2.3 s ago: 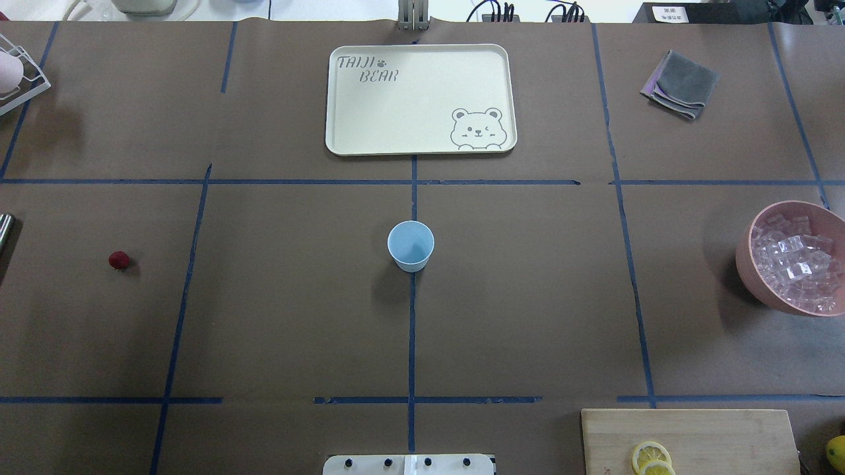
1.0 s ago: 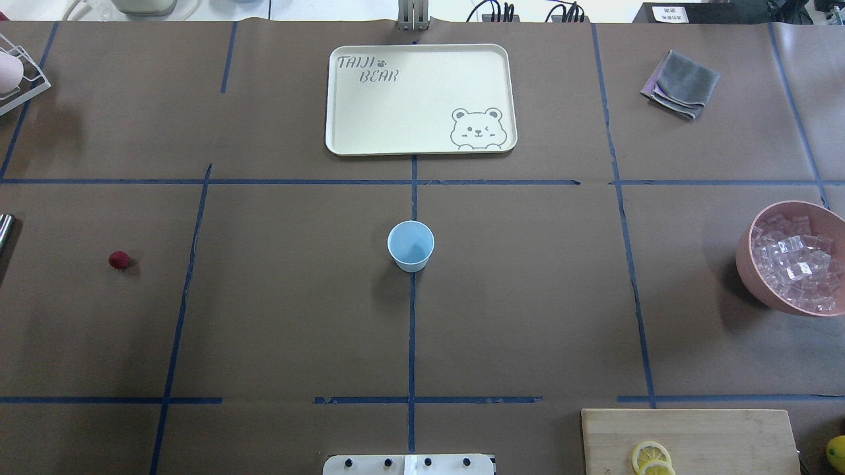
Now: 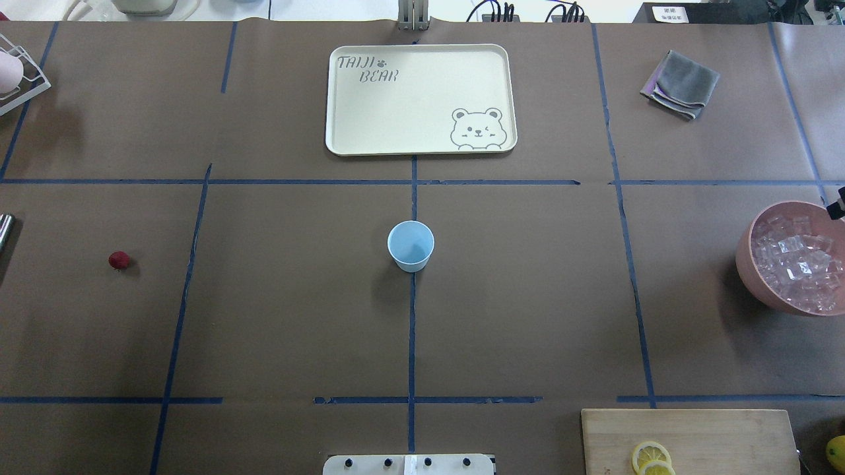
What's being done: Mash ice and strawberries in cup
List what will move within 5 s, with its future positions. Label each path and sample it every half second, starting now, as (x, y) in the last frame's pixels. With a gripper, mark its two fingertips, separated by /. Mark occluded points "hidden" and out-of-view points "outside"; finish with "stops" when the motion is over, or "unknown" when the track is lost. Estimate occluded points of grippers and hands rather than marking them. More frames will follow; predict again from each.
clear ice cube: (799, 270) (799, 270) (799, 270) (798, 270) (798, 270) (797, 269) (782, 259) (700, 220) (575, 203) (468, 208) hidden
robot's right gripper: (817, 221)/outside (801, 249)/outside (773, 262)/(823, 281) (773, 262)/(823, 281) (778, 266)/(820, 282) (789, 271)/(804, 277) (779, 259)/(792, 263) (704, 210)/(715, 217) (532, 199)/(542, 209) (420, 212)/(429, 222) (398, 225)/(407, 235)

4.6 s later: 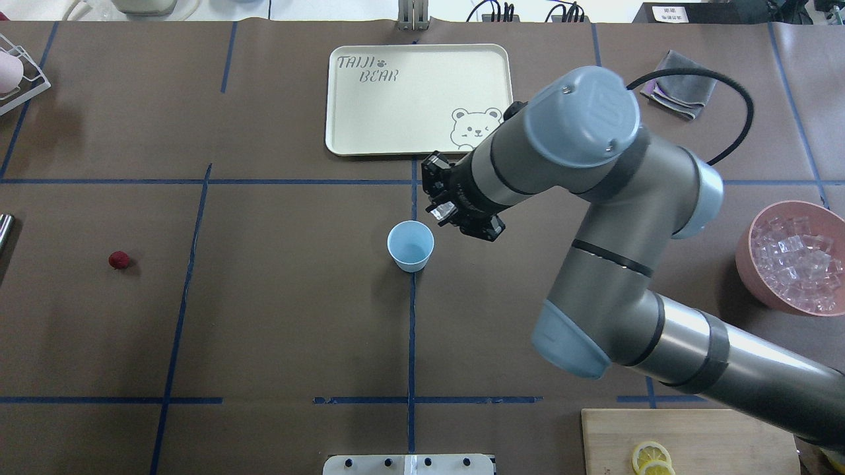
clear ice cube: (442, 211) hidden hidden (412, 251) stops
robot's right gripper: (406, 217)/(415, 227) (399, 228)/(408, 237) (388, 229)/(415, 254) (438, 195)/(481, 234) (614, 193)/(668, 217) (725, 238)/(781, 235) (767, 259)/(819, 240) (779, 263)/(830, 243) (770, 254)/(820, 235) (772, 254)/(819, 237) (773, 254)/(813, 239)

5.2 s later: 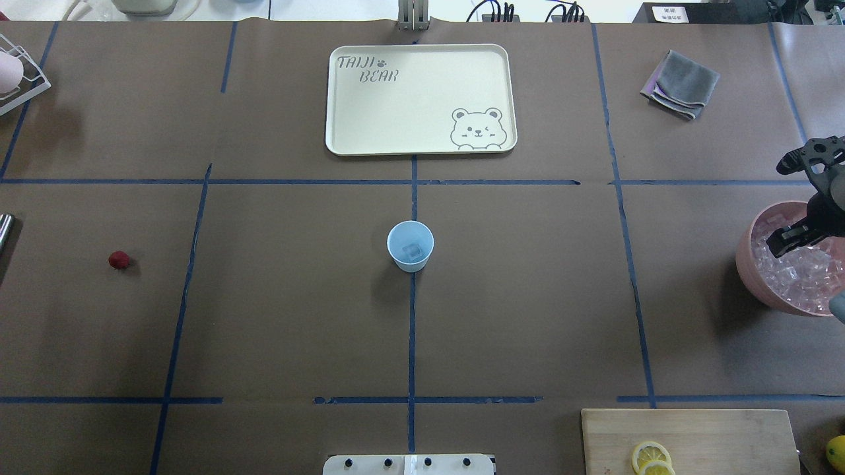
clear ice cube: (778, 252) (754, 233) (726, 215) (586, 227) (446, 238) (409, 243) (408, 250) stops
robot's right gripper: (774, 253)/(810, 240) (782, 240)/(794, 236) (719, 216)/(731, 214) (557, 230)/(569, 232) (436, 237)/(448, 241) (405, 238)/(417, 242) (397, 235)/(426, 244) (430, 216)/(479, 235) (615, 227)/(666, 240) (760, 267)/(812, 265) (803, 267)/outside

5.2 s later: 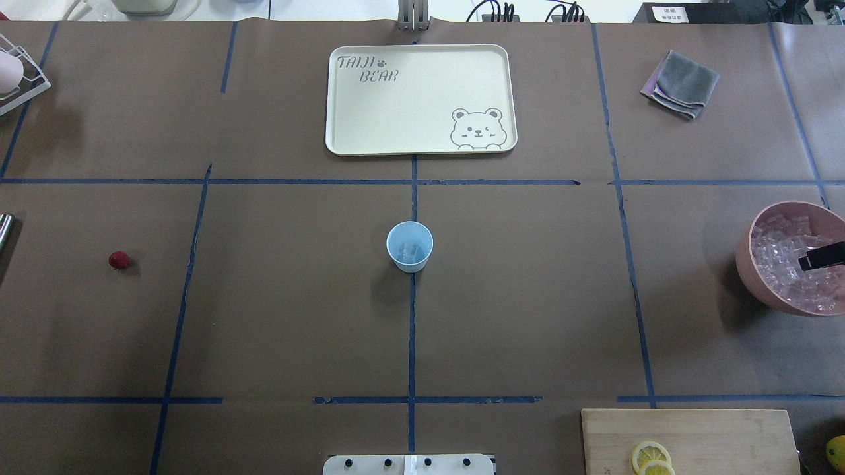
clear ice cube: (808, 261) (808, 261) (810, 263) (804, 235) (716, 202) (544, 210) (423, 224) (414, 238) (411, 245) stops
robot's right gripper: (802, 264)/outside (801, 262)/(844, 255) (812, 261)/(823, 259) (805, 234)/(817, 233) (706, 190)/(717, 195) (522, 204)/(533, 211) (421, 216)/(432, 223) (410, 230)/(421, 237) (400, 228)/(429, 246) (392, 221)/(437, 249) (469, 185)/(515, 218)

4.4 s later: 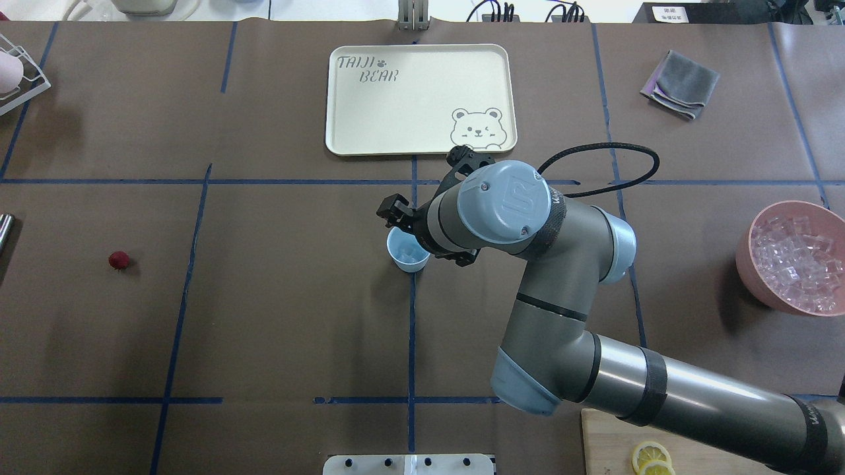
red strawberry: (119, 260) (119, 260) (119, 260) (119, 260) (119, 260) (119, 260) (123, 260) (169, 242) (230, 224) (320, 230) (399, 236)
robot's left gripper: outside outside outside/(23, 213) (61, 236)/(110, 239) (90, 252)/(139, 256) (95, 257)/(143, 261) (107, 258)/(145, 261) (132, 253)/(148, 254) (226, 221)/(241, 220) (356, 232)/(372, 229) (398, 233)/(414, 230)
robot's right gripper: (392, 222)/(437, 250) (427, 199)/(472, 230) (621, 181)/(670, 208) (799, 220)/outside outside stops

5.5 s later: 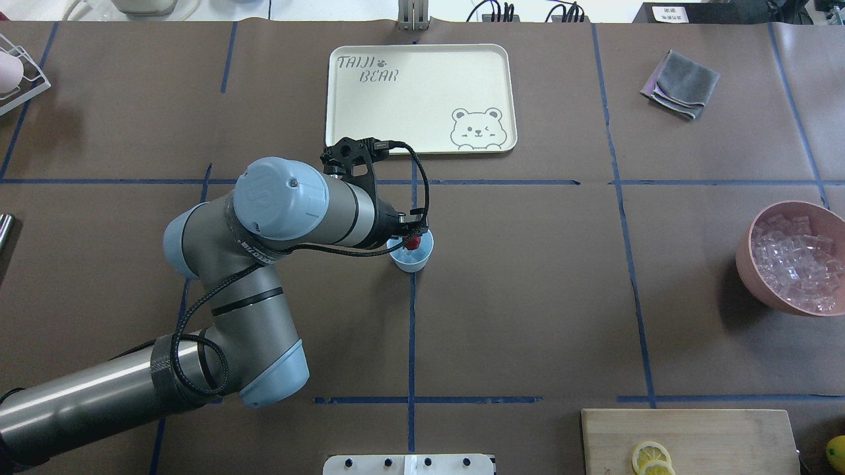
steel muddler with black tip: (1, 240) (1, 240) (1, 240) (1, 240) (1, 240) (1, 240) (1, 240) (1, 240) (1, 240) (21, 240) (42, 240)
robot's left gripper: (398, 232)/(417, 230) (372, 221)/(420, 215) (260, 197)/(307, 201) (68, 196)/(111, 203) outside/(18, 232) outside/(7, 243) outside/(9, 244) outside/(13, 242) outside/(16, 237) (19, 218)/(33, 220) (160, 189)/(172, 192)

